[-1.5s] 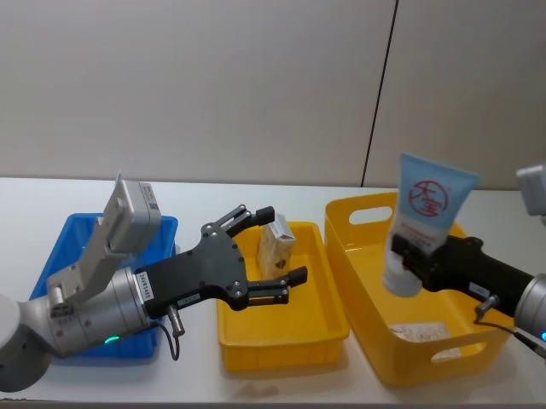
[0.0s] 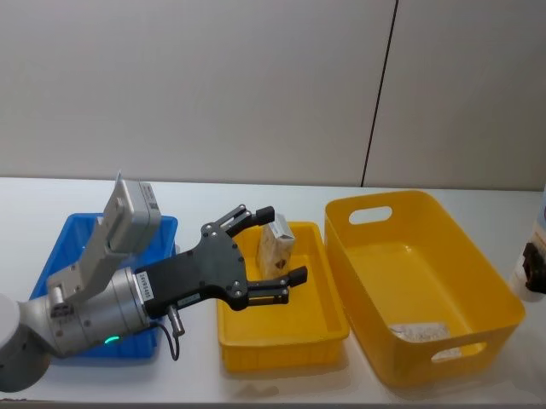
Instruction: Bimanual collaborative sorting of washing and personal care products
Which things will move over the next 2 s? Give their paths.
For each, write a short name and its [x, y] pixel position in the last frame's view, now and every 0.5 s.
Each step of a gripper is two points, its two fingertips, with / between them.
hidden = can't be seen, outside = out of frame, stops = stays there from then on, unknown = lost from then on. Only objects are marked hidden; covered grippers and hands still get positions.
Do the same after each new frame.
blue and white cleanser tube: [541, 249] [523, 223] [500, 210] [456, 248] [421, 279]
robot's right gripper: [530, 245]/[543, 245] [512, 228]/[525, 227] [477, 215]/[490, 213] [448, 215]/[477, 210] [431, 218]/[480, 209]

